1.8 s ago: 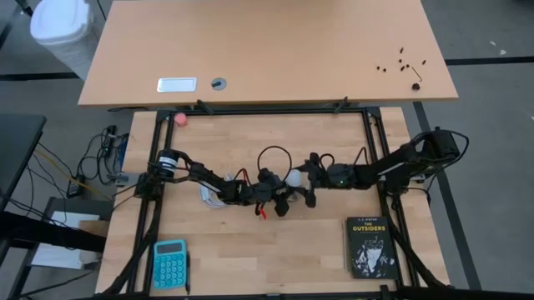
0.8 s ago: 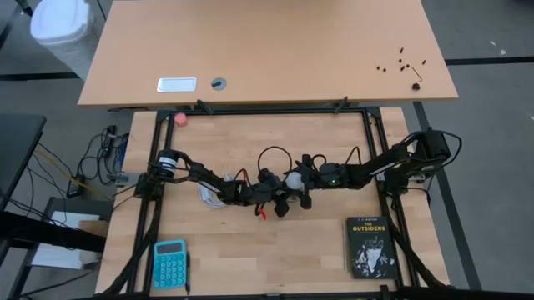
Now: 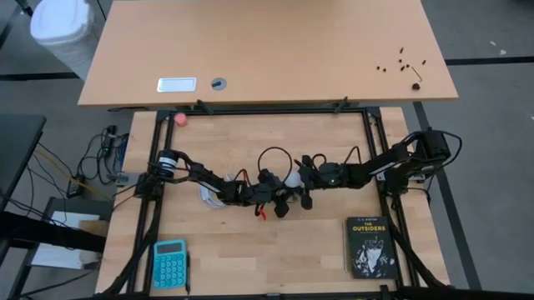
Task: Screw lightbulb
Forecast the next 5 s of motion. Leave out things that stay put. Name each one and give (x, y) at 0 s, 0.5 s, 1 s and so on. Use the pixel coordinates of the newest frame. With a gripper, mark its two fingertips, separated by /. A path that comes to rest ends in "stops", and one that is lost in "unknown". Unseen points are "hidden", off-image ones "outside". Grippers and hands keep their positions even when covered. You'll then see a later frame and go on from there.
robot's right gripper: (284, 188)/(284, 179) (280, 187)/(282, 180) (282, 188)/(285, 180) (283, 195)/(286, 179) (288, 193)/(289, 176) (286, 188)/(288, 173) (287, 187)/(289, 175) (288, 185)/(291, 175) (288, 183)/(291, 173) (289, 188)/(292, 177) (293, 186)/(295, 172)

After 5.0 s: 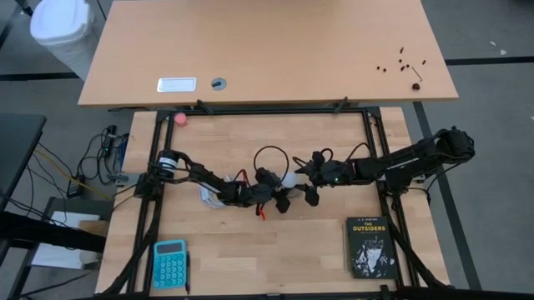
robot's right gripper: (293, 186)/(295, 172) (298, 191)/(299, 177) (297, 192)/(297, 173) (287, 192)/(286, 172) (286, 189)/(285, 173) (288, 185)/(287, 170) (290, 185)/(287, 171) (293, 192)/(287, 178) (296, 195)/(290, 181) stops

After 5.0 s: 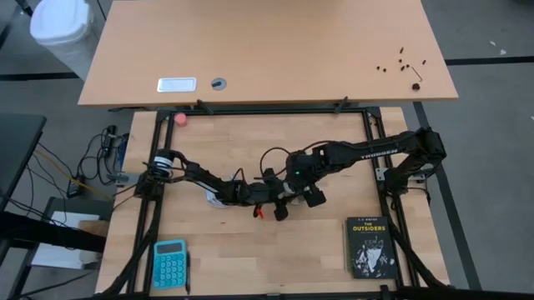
robot's left gripper: (294, 186)/(297, 195) (293, 186)/(297, 195) (293, 187)/(297, 195) (293, 187)/(297, 195) (293, 187)/(297, 196) (293, 187)/(297, 196) (293, 187)/(297, 196) (293, 180)/(298, 188) (292, 175)/(298, 183) (292, 174)/(298, 182) (292, 179)/(297, 187)
robot's right gripper: (300, 195)/(294, 179) (302, 194)/(296, 177) (289, 198)/(285, 181) (286, 195)/(283, 179) (287, 195)/(283, 181) (287, 195)/(284, 182) (287, 193)/(285, 180) (283, 186)/(283, 174) (283, 184)/(285, 171) (286, 181)/(289, 169) (288, 189)/(290, 174)

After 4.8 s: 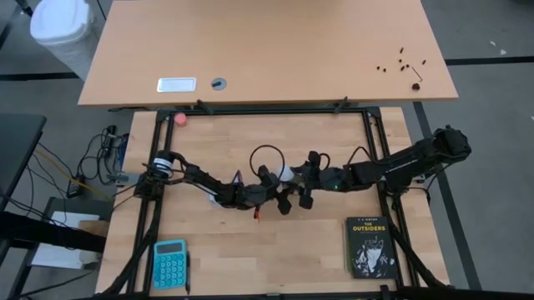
white light bulb: (286, 175) (288, 176) (289, 177) (290, 178) (290, 178) (290, 177) (291, 175) (294, 176) stops

